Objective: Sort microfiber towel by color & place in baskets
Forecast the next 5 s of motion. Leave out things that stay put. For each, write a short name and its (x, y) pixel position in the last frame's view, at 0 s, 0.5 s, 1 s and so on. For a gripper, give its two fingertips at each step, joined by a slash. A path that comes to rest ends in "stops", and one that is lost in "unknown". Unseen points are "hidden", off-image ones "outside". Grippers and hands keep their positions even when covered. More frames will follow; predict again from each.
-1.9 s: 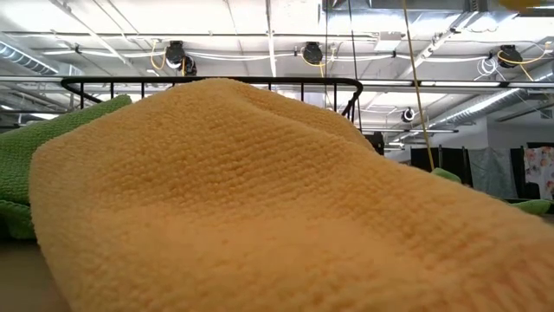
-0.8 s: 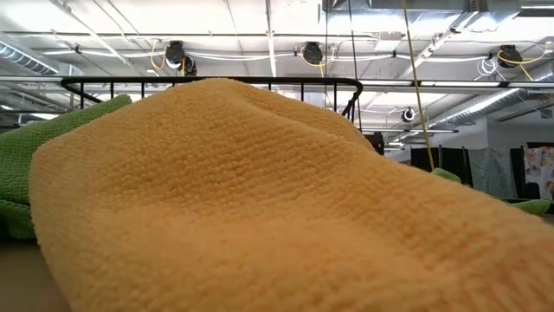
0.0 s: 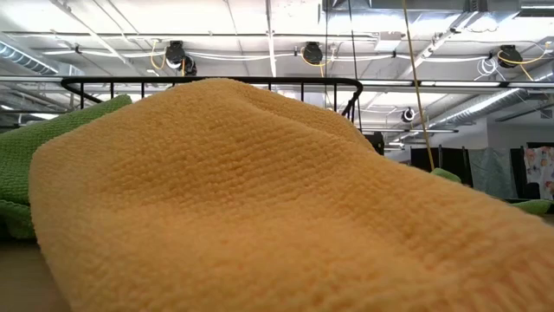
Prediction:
green microfiber towel: (56, 173) (56, 173) (56, 173) (56, 173) (56, 173) (56, 173) (65, 150) (79, 111) (92, 73) (152, 45) (190, 19)
robot's left gripper: outside outside outside (228, 26)/(226, 19) (134, 34)/(92, 10) (122, 103)/(55, 92) (130, 150)/(96, 155) (100, 123)/(97, 122) outside outside outside

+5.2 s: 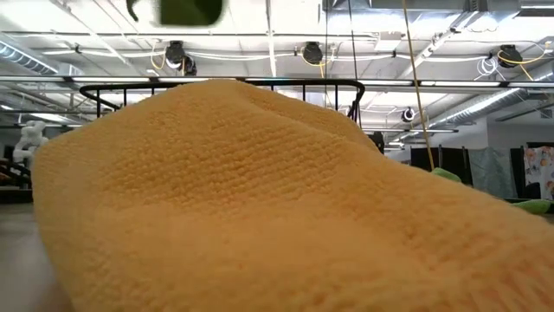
green microfiber towel: (186, 9) (171, 9) (111, 12) (154, 4) (173, 13) (208, 21) (223, 17) (263, 28) (299, 80) (312, 97) (317, 107)
robot's right gripper: outside outside/(204, 1) outside outside outside outside outside outside (271, 84)/(272, 84) (278, 101)/(283, 103) (260, 107)/(278, 116)

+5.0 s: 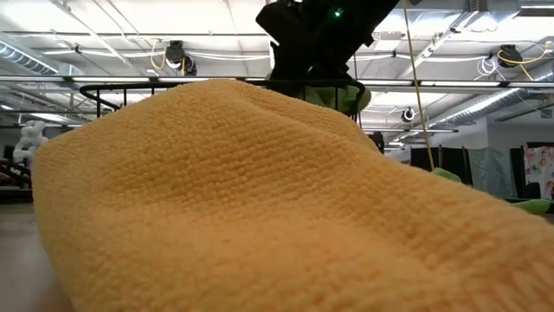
green microfiber towel: (317, 107) (303, 124) hidden hidden hidden hidden hidden hidden hidden hidden hidden
green microfiber towel: (459, 196) (459, 196) (459, 196) (459, 196) (459, 196) (459, 196) (465, 198) (448, 184) (403, 138) (325, 49) (275, 18)
robot's left gripper: outside outside outside outside outside (175, 4)/outside (178, 3)/outside (179, 0)/outside (179, 0)/outside outside (214, 4)/(213, 2)
robot's right gripper: (260, 107)/(278, 116) (242, 87)/(260, 104) (264, 113)/(280, 119) (327, 76)/(340, 76) (396, 148)/(410, 137) (406, 180)/(425, 168) (437, 215)/(456, 204) (446, 206)/(447, 206) (393, 113)/(393, 113) outside outside

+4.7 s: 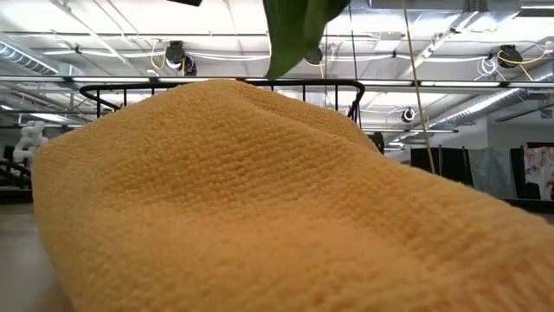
green microfiber towel: (299, 24) (260, 14) (229, 11) (211, 10) (212, 12) (223, 15) (237, 18) (252, 24) (259, 29) (241, 39) (208, 58)
robot's left gripper: (201, 2)/outside (213, 3)/(210, 4) outside outside outside outside outside outside outside (231, 1)/(231, 2) (185, 59)/(184, 59)
robot's right gripper: outside outside outside outside outside outside outside outside outside outside/(278, 6) outside/(278, 11)

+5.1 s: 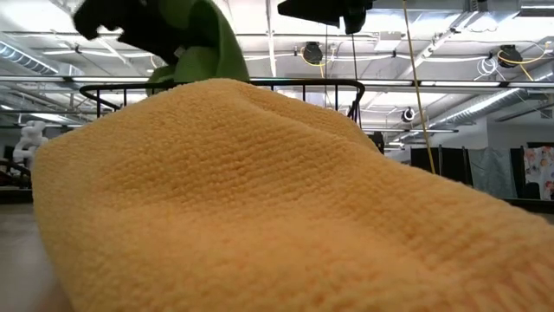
robot's left gripper: (189, 61)/(189, 62) (200, 75)/(201, 86) (192, 52)/(193, 59) (184, 32)/(185, 32) (177, 20)/(175, 18) (177, 18)/(177, 17) (177, 18)/(176, 19) (175, 25)/(177, 39) (211, 72)/(208, 75) (211, 132)/(210, 135) (210, 152)/(222, 152)
robot's right gripper: outside/(278, 11) outside/(278, 11) (252, 59)/(260, 70) (236, 75)/(237, 76) (217, 114)/(219, 115) (230, 82)/(244, 91) (230, 143)/(237, 145) (251, 67)/(263, 76) outside/(331, 10) outside outside

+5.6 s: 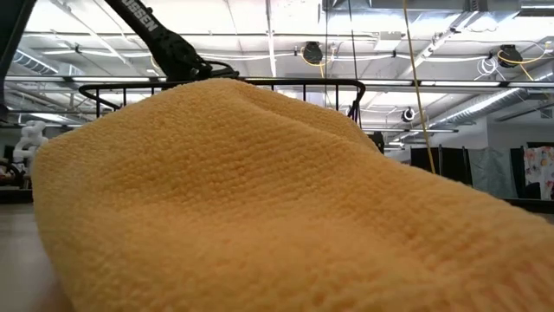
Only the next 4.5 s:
yellow microfiber towel: hidden hidden hidden (208, 23) (195, 17) (183, 13) (214, 14) hidden (249, 3) (258, 3)
robot's left gripper: (205, 177)/(220, 177) (211, 193)/(220, 194) (230, 140)/(231, 140) (212, 4)/(212, 4) outside outside outside outside outside outside

